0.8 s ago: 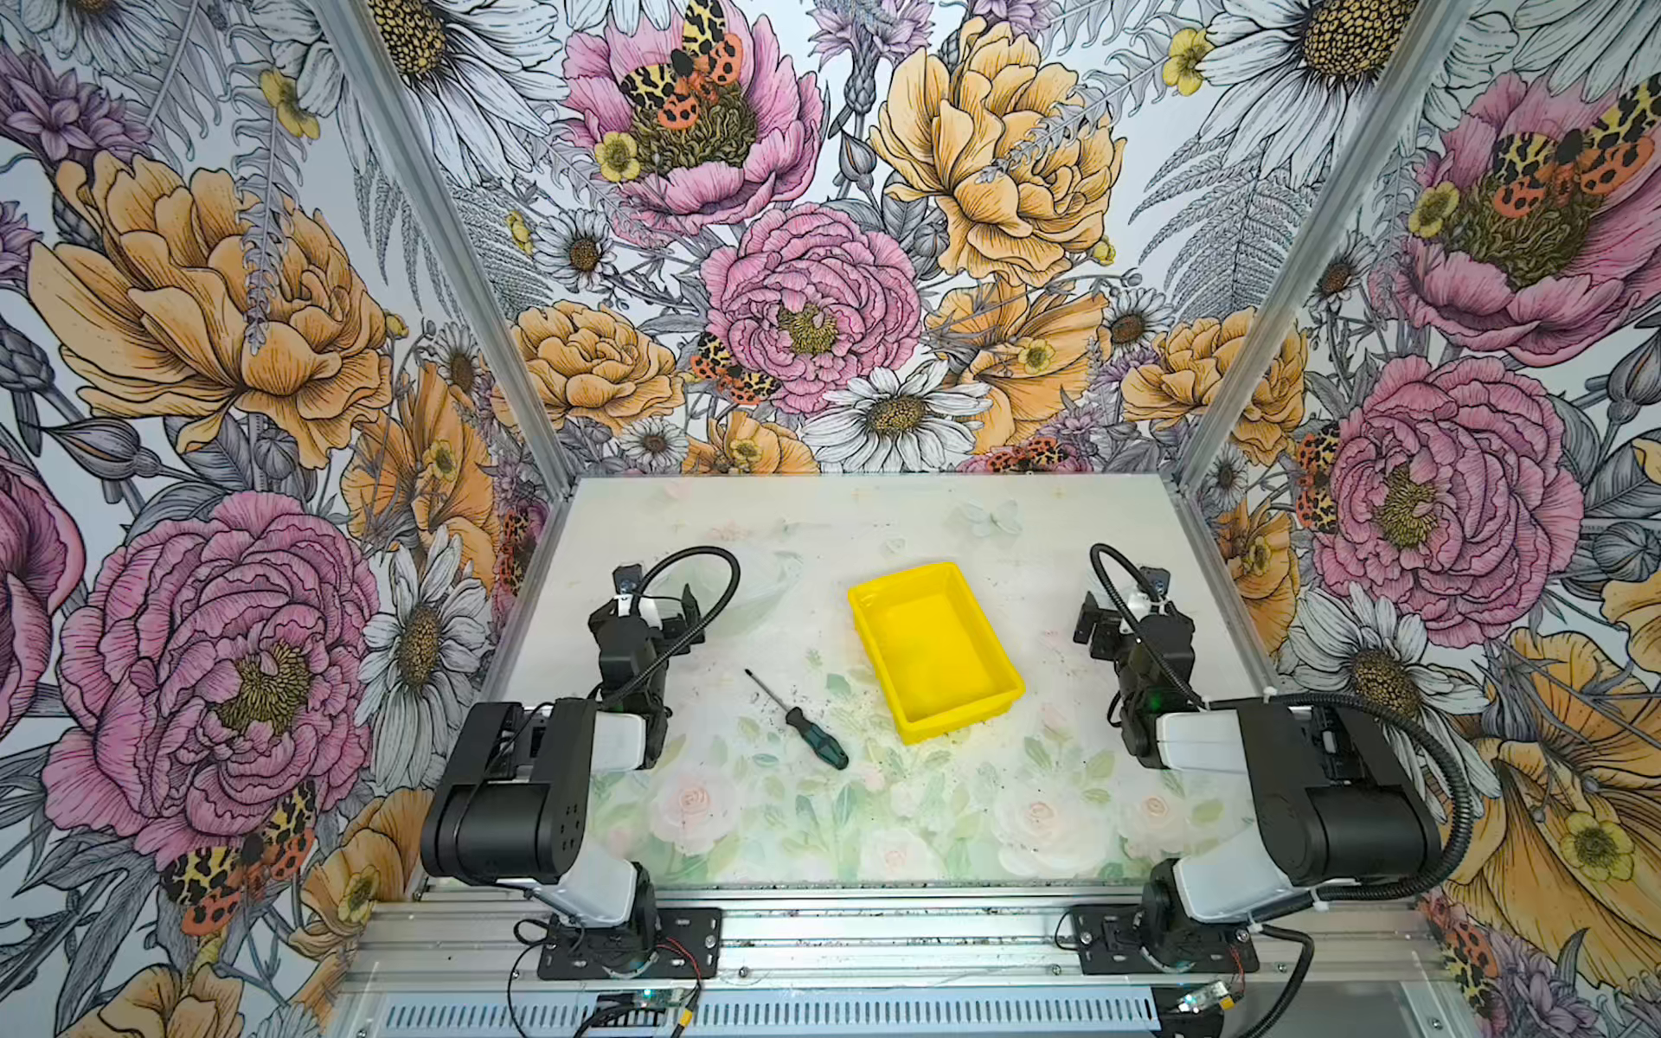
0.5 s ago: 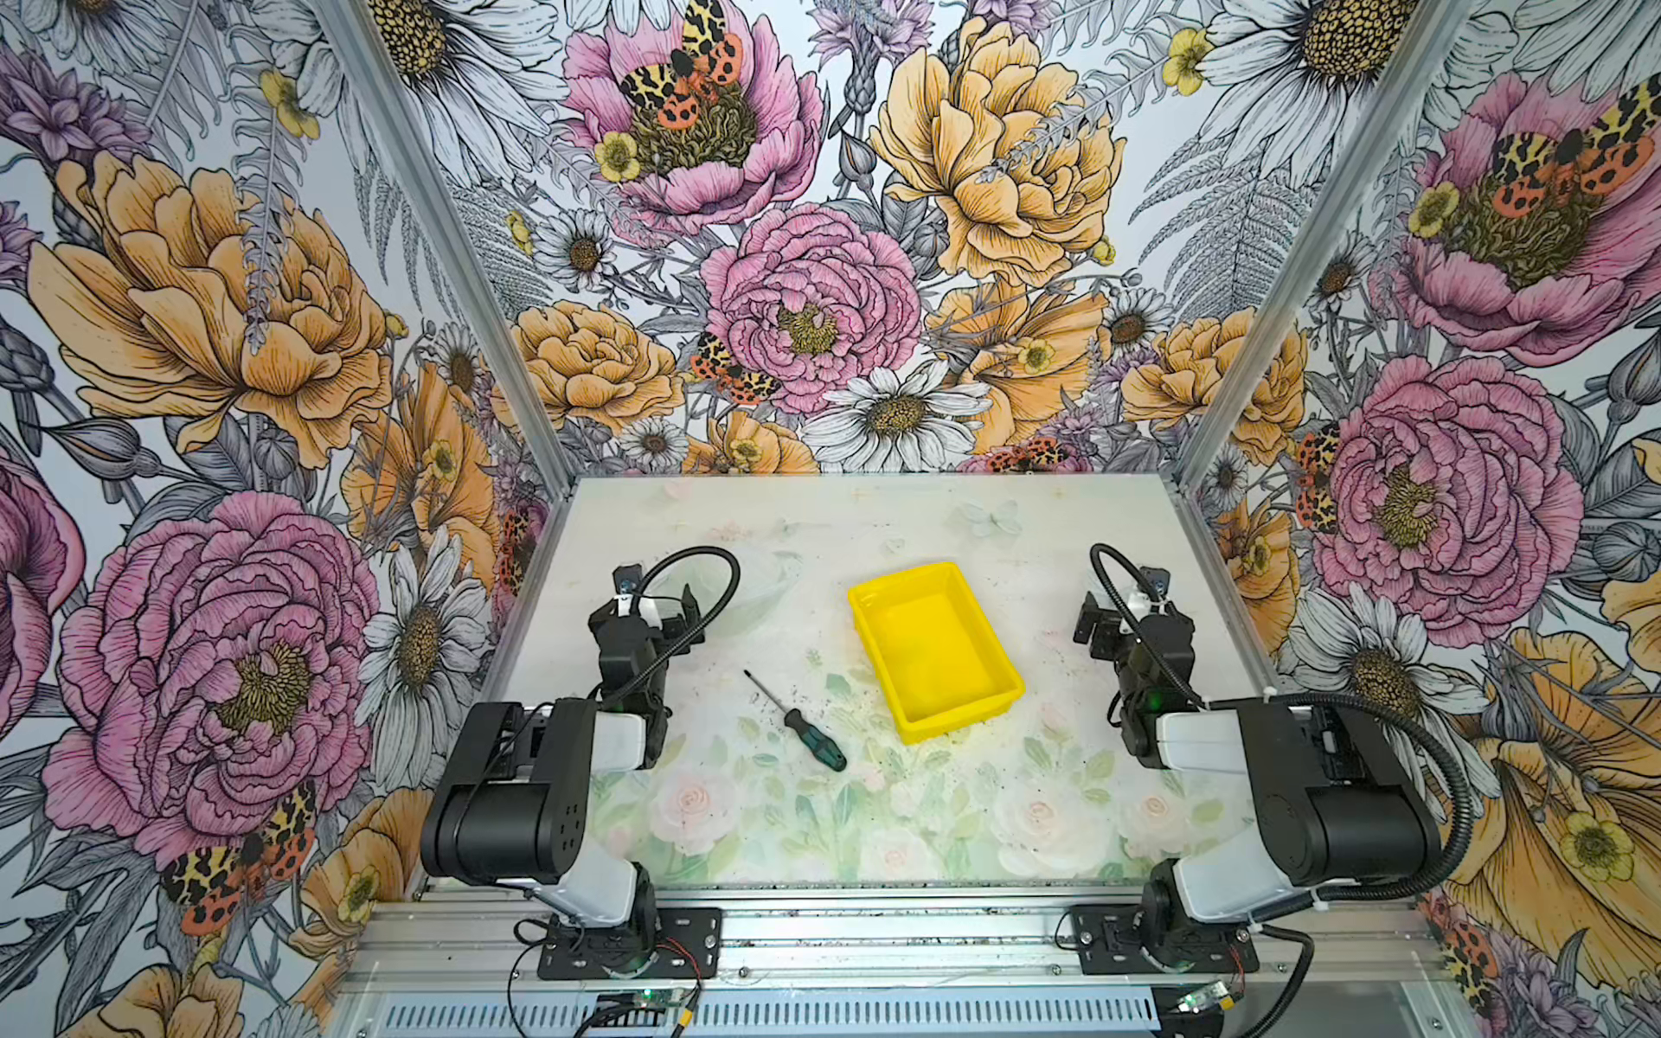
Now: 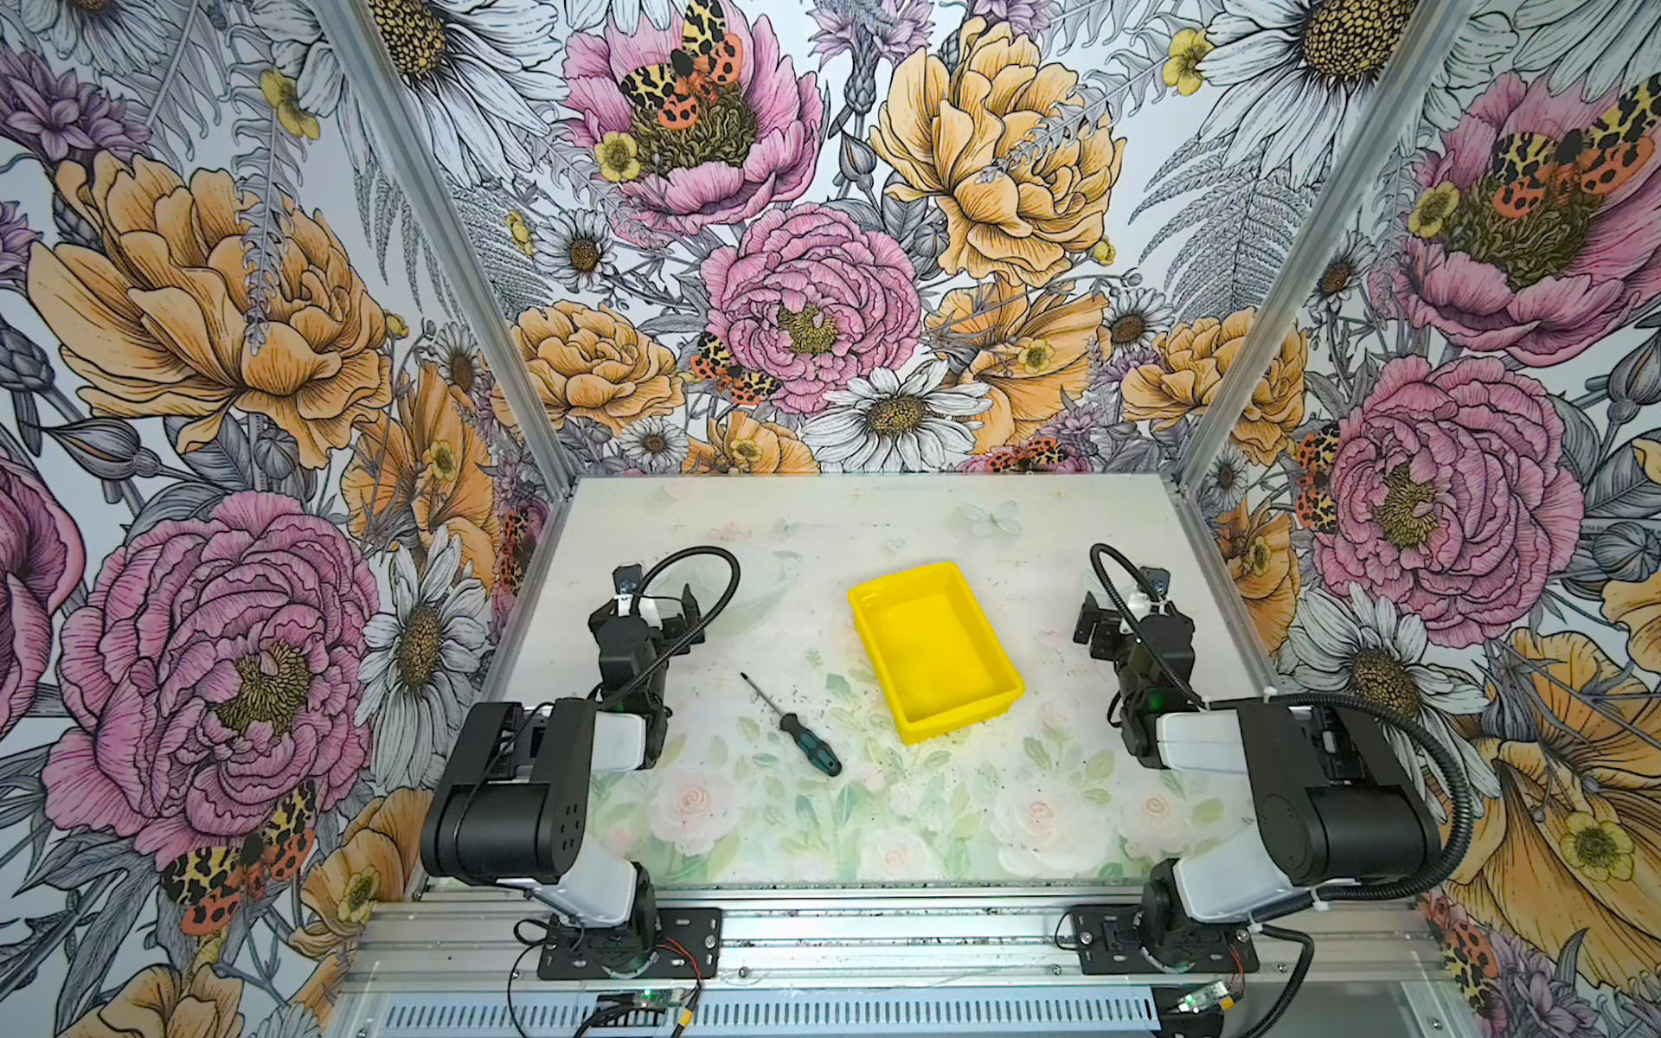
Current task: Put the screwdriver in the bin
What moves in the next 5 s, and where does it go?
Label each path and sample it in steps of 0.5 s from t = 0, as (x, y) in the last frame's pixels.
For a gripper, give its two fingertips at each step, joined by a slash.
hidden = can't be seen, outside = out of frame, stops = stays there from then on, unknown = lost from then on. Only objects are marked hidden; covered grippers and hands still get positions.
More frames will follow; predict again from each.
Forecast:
left gripper: (633, 589)/(688, 586) (633, 589)/(688, 586) (628, 584)/(683, 582) (615, 568)/(670, 568) (667, 599)/(716, 612) (733, 669)/(780, 659) (780, 720)/(828, 692) (789, 746)/(843, 712) (791, 757)/(846, 723) (801, 752)/(839, 728) (808, 747)/(833, 732)
right gripper: (1087, 594)/(1142, 594) (1087, 594)/(1142, 594) (1092, 592)/(1147, 592) (1106, 568)/(1160, 571) (1054, 607)/(1106, 605) (1049, 615)/(1099, 611) (1026, 633)/(1075, 629) (969, 674)/(1023, 646) (944, 709)/(989, 656) (942, 696)/(990, 642) (945, 679)/(996, 628)

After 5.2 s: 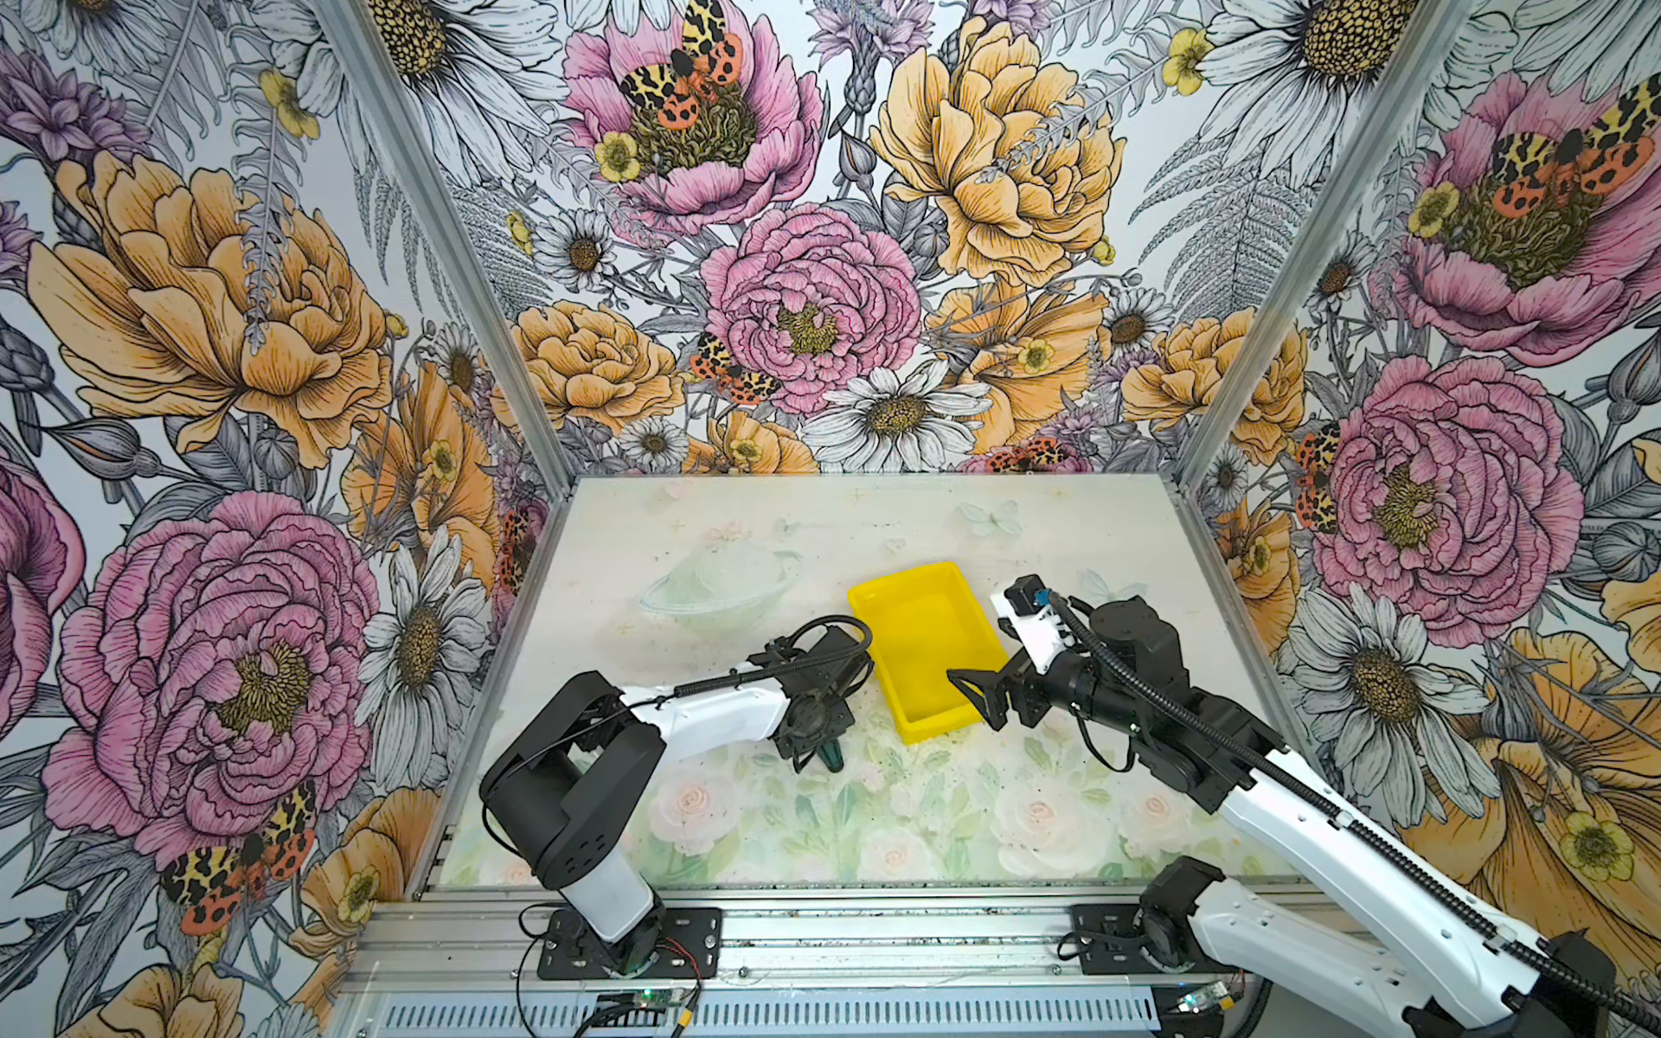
green-handled screwdriver: (812, 724) (805, 711) (830, 644) (885, 641) (919, 649) (926, 660) stops
left gripper: (810, 745)/(830, 734) (799, 732)/(820, 724) (825, 664)/(846, 657) (877, 657)/(898, 654) (908, 664)/(929, 664) (903, 664)/(948, 662) (892, 609)/(944, 611) (718, 593)/(772, 597) (631, 604)/(685, 604) stops
right gripper: (947, 672)/(999, 623) (952, 662)/(1010, 618) (976, 641)/(1038, 623) (997, 644)/(1064, 618) (1007, 646)/(1080, 623) (1009, 646)/(1082, 623) (1033, 633)/(1101, 633) (1085, 625)/(1140, 632) (1092, 622)/(1147, 622) (1087, 604)/(1142, 604) (1087, 600)/(1142, 600)

